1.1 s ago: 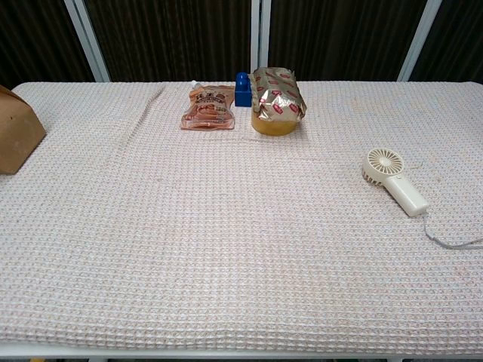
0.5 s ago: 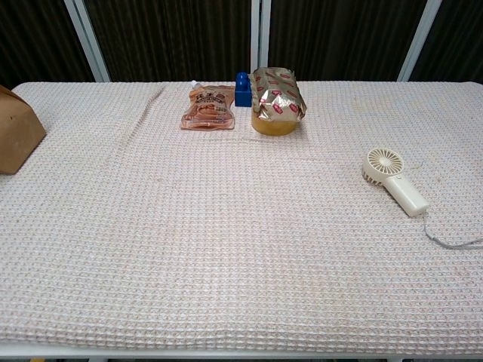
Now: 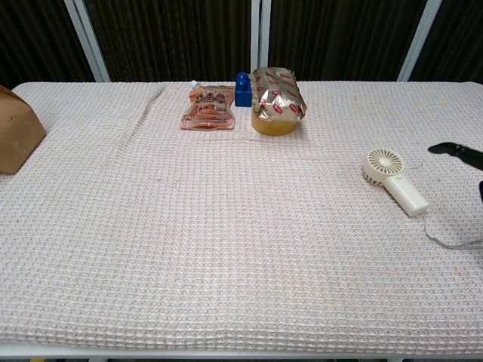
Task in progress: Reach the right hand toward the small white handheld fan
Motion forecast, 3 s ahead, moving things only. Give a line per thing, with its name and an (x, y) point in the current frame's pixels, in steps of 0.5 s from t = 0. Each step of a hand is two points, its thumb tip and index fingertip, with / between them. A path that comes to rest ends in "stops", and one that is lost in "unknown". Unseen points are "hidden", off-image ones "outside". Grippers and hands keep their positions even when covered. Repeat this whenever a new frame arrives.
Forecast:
right robot hand: (481, 185)/(429, 149) (454, 198)/(407, 168) (448, 202)/(402, 174) (445, 205)/(400, 175) (442, 209)/(397, 177) (451, 181)/(404, 151) outside

